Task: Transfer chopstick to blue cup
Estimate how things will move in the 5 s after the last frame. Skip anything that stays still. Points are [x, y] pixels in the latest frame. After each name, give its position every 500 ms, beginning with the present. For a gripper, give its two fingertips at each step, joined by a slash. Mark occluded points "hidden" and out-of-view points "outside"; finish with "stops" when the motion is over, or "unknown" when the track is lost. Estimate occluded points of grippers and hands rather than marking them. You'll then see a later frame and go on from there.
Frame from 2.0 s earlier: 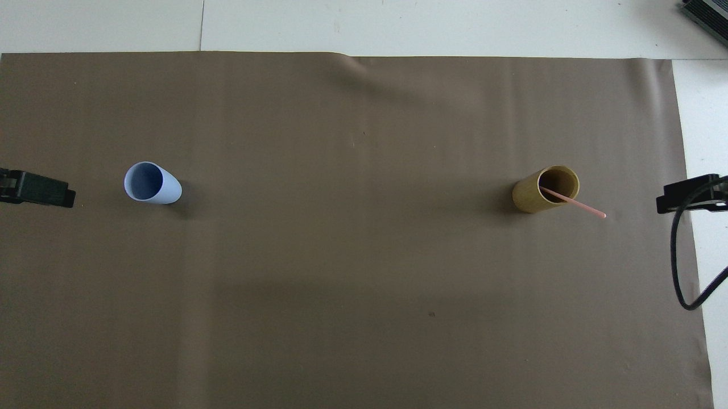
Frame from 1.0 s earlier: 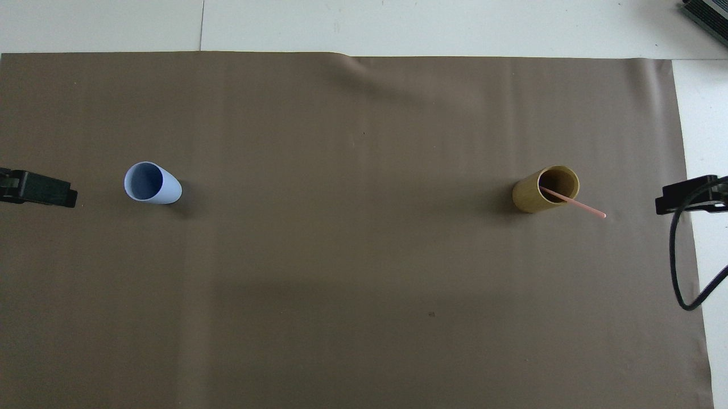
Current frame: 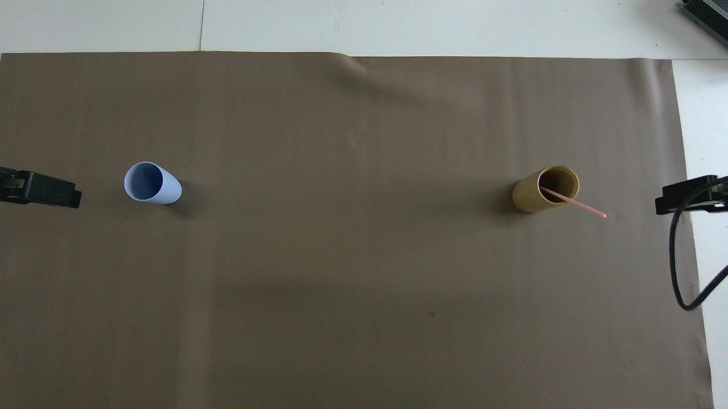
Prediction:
blue cup: [152, 183] [152, 183] [152, 183] [152, 183] [152, 183] [152, 183] [152, 183] [152, 183] [154, 185] [194, 194] [277, 213]
robot's left gripper: [73, 199]/[3, 192] [75, 199]/[5, 192] [76, 198]/[6, 191] [73, 193]/[3, 186] [63, 171]/outside [101, 152]/[44, 149] [117, 171]/[71, 167] [139, 185]/[101, 181] [133, 186]/[130, 186] [150, 192]/[148, 191] [262, 215]/[260, 215]

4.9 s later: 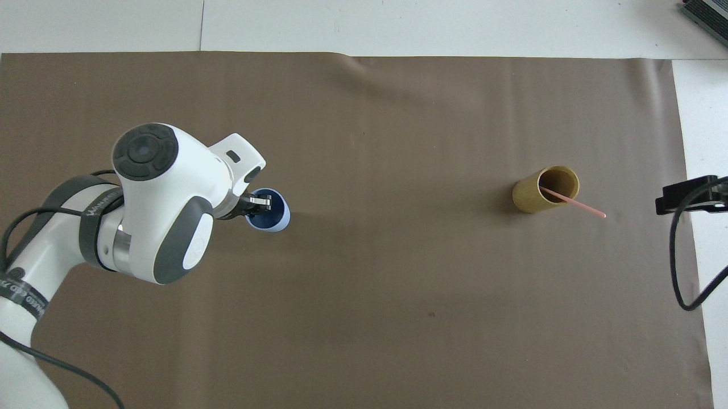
blue cup: [267, 210] [343, 236] [374, 245] stops
robot's left gripper: [248, 210]/[246, 210] [324, 237]/[321, 237] [356, 244]/[354, 244] [368, 229]/[331, 232] [293, 219]/[241, 216] [129, 191]/[62, 183] [96, 195]/[28, 187] [98, 202]/[30, 195] [89, 210]/[20, 205] [88, 216]/[17, 216] [89, 217]/[18, 215]
robot's right gripper: outside/[662, 207] outside/[662, 207] outside/[662, 207] outside/[662, 207] outside/[662, 207] outside/[662, 207] outside/[662, 207] outside/[662, 207] [725, 202]/[657, 198] [652, 201]/[598, 208] [618, 198]/[573, 211]

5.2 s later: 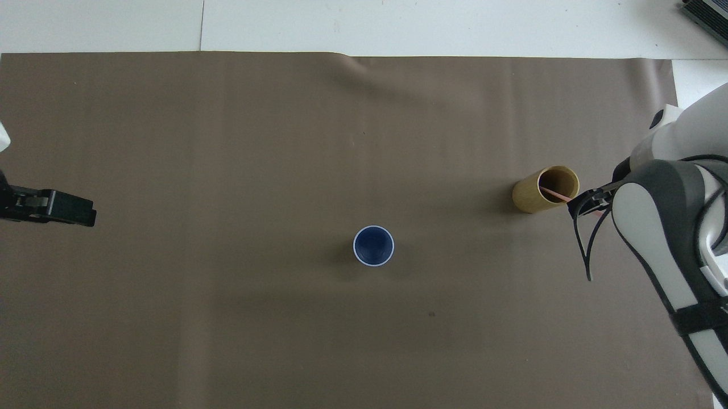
pink chopstick: [571, 201] [571, 201] [571, 201] [570, 200] [573, 198] [572, 207] [569, 221] [475, 251] [413, 260] hidden hidden
robot's right gripper: [618, 199]/[573, 213] [615, 209]/[572, 223] [609, 209]/[578, 219] [597, 213]/[586, 216] [598, 215]/[594, 217] [636, 223]/[631, 225] [613, 248]/[607, 250] [501, 287]/[495, 287] [437, 303]/[430, 303] [381, 286]/[375, 285] [382, 282]/[377, 282]

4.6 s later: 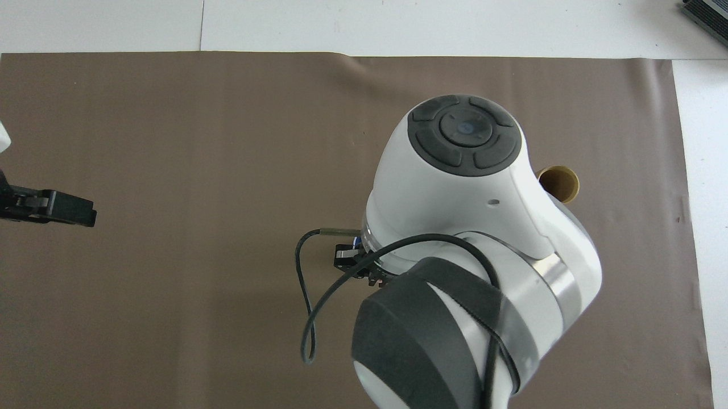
robot's left gripper: [89, 218]/[18, 214] [89, 218]/[18, 214] [89, 218]/[18, 214] [89, 218]/[18, 214] [89, 218]/[18, 214] [86, 216]/[16, 211] [80, 204]/[10, 197] stops
robot's right gripper: [380, 280]/[374, 279] [384, 284]/[379, 283] [383, 287]/[378, 286] [400, 271]/[369, 268] [449, 211]/[394, 205] [543, 158]/[485, 153] [625, 166]/[555, 159] [667, 196]/[593, 183] outside/[672, 189] outside/[664, 208] outside/[668, 227]

